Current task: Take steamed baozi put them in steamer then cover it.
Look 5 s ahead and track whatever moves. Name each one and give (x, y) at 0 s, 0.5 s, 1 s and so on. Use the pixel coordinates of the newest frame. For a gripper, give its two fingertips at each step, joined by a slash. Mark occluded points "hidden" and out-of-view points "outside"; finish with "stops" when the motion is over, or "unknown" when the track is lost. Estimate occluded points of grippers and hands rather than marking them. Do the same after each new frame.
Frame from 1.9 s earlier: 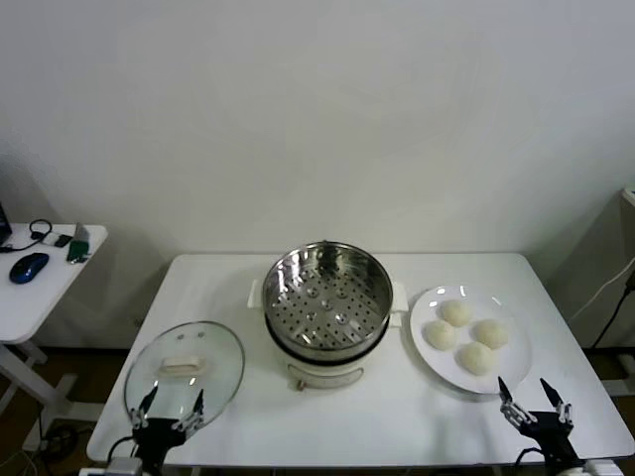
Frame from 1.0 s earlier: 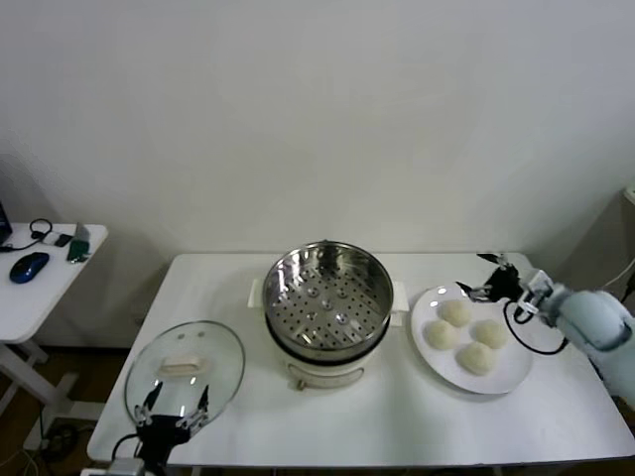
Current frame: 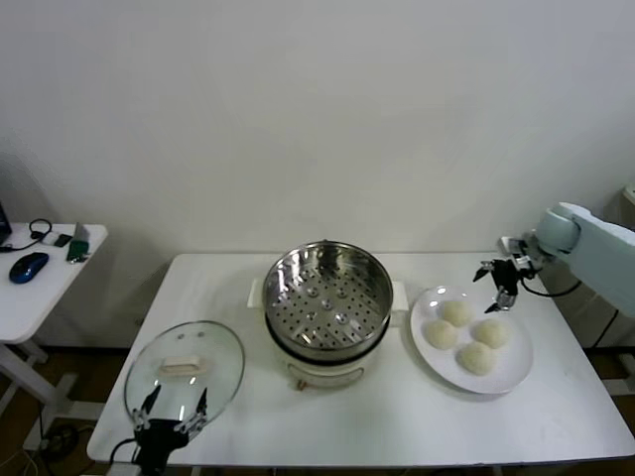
white baozi: (455, 312) (455, 312) (455, 312) (442, 280) (405, 256) (354, 266) (330, 282) (323, 283) stops
robot's right gripper: (468, 283)/(478, 314) (452, 293)/(462, 323) (452, 300)/(459, 322) (445, 275)/(455, 297) (378, 238)/(401, 257) (332, 263)/(359, 274) (312, 276)/(337, 286) (321, 251)/(353, 270) (434, 246)/(457, 279) (465, 306)/(476, 341) (441, 317)/(448, 350)

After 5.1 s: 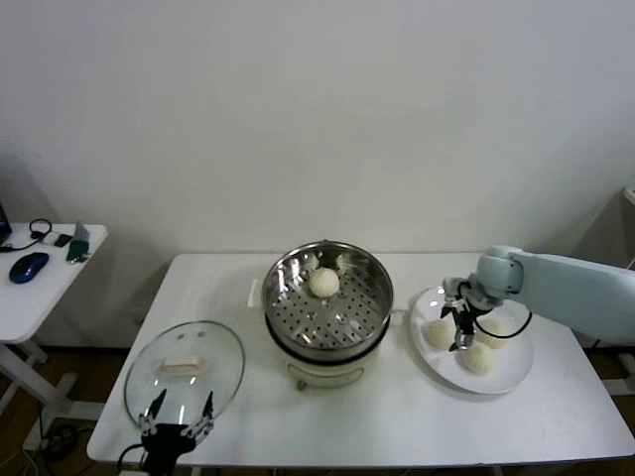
white baozi: (442, 334) (440, 332) (431, 279) (342, 256) (303, 292) (300, 299) stops
robot's left gripper: (164, 391)/(209, 393) (166, 390)/(210, 392) (169, 386)/(214, 389) (170, 386)/(214, 389) (170, 386)/(214, 388) (171, 386)/(215, 388) (176, 383)/(220, 385) (178, 384)/(221, 387) (176, 389)/(220, 392) stops
robot's right gripper: (439, 317)/(445, 350) (438, 319)/(442, 343) (418, 259)/(423, 284) (331, 250)/(337, 278) (297, 282)/(305, 308) (292, 284)/(300, 317) (328, 263)/(339, 300) (446, 291)/(460, 329) (479, 329)/(493, 368) (474, 334)/(484, 371) (471, 342)/(478, 370)

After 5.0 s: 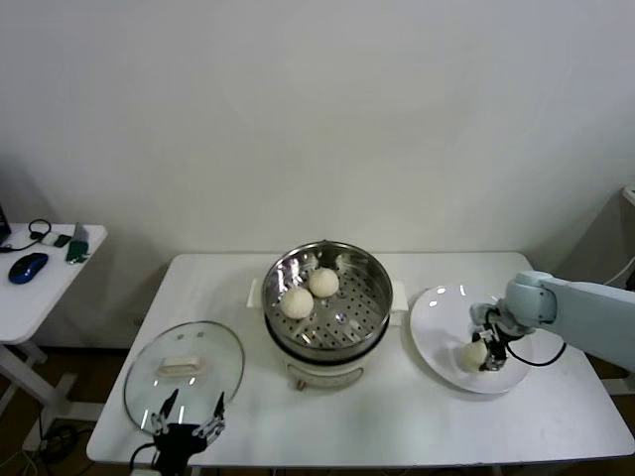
white baozi: (476, 356) (468, 337) (408, 258) (365, 302) (332, 334) (329, 333) stops
robot's right gripper: (471, 342)/(478, 370) (461, 320)/(470, 345) (387, 248)/(409, 271) (321, 303)/(351, 313) (314, 330)/(343, 335) (313, 326)/(341, 330) (317, 310)/(357, 318) (403, 244)/(433, 273) (486, 276)/(506, 309) (494, 304)/(510, 337) (487, 315)/(498, 346)

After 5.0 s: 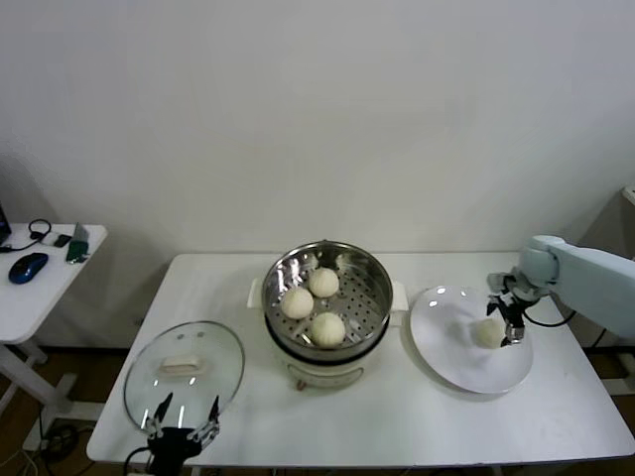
white baozi: (491, 333) (470, 295) (449, 257) (370, 261) (359, 293) (356, 299) stops
robot's left gripper: (171, 394)/(215, 397) (172, 393)/(216, 396) (173, 388)/(218, 392) (171, 389)/(215, 392) (172, 389)/(216, 393) (171, 389)/(216, 392) (173, 381)/(217, 385) (171, 363)/(216, 368) (173, 348)/(217, 357) (155, 346)/(198, 362) (150, 356)/(172, 376)
robot's right gripper: (487, 315)/(498, 346) (485, 314)/(494, 338) (441, 245)/(450, 270) (366, 250)/(375, 278) (355, 280)/(365, 306) (351, 279)/(363, 311) (351, 241)/(356, 277) (388, 189)/(366, 218) (437, 210)/(405, 227) (495, 339)/(458, 343) (505, 383)/(467, 381)

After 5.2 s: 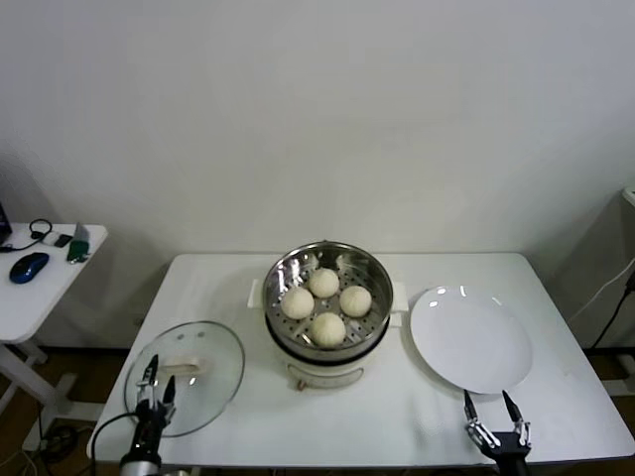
glass lid with white handle: (185, 378) (185, 378) (185, 378) (181, 379) (157, 339) (190, 283) (273, 279) (328, 286) (328, 291) stops
robot's left gripper: (156, 357)/(173, 377) (164, 346)/(176, 366) (169, 341)/(176, 357) (172, 351)/(174, 354) (144, 319)/(146, 321) (153, 248)/(155, 251) (257, 239)/(258, 242) (323, 249)/(324, 252) (324, 257)/(324, 259) (316, 261)/(316, 263) (314, 264)/(314, 267)
robot's right gripper: (507, 390)/(468, 388) (508, 402)/(469, 398) (509, 407)/(469, 403) (510, 407)/(470, 402) (511, 409)/(470, 405) (508, 404)/(466, 401) (506, 400)/(464, 398) (508, 402)/(465, 399) stops

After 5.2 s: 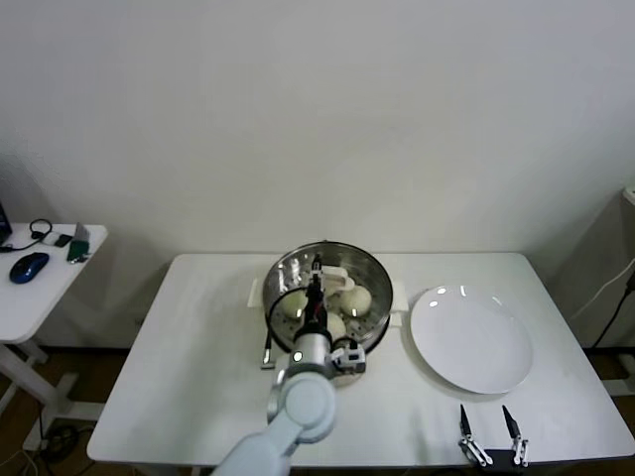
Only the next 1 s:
robot's left gripper: (315, 261)/(316, 270) (313, 257)/(321, 285) (274, 274)/(304, 303)

